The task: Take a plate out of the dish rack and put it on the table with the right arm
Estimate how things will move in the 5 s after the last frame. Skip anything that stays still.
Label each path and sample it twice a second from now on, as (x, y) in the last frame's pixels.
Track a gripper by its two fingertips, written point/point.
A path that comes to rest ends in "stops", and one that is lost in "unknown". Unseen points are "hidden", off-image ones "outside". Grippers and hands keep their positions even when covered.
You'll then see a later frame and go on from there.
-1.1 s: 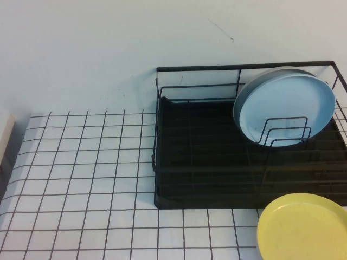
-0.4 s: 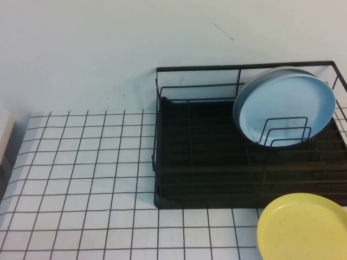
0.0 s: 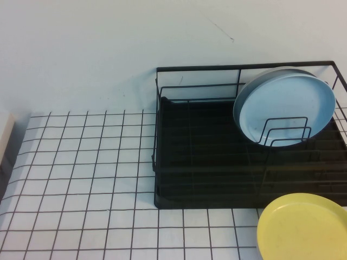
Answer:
light blue plate: (287, 110) (287, 110) (287, 110) (287, 110) (287, 110) (287, 110) (287, 110) (287, 110) (287, 110) (286, 107) (287, 86)
robot gripper: outside outside outside outside outside outside (331, 109)/(346, 125) (318, 102)/(337, 119) (313, 95)/(328, 113) (314, 89)/(323, 112) (320, 67)/(333, 94)

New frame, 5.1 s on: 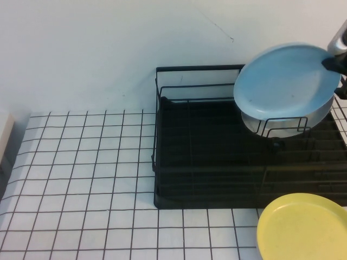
light blue plate: (287, 82) (304, 147) (319, 207) (321, 229) (313, 234) (309, 237) stops

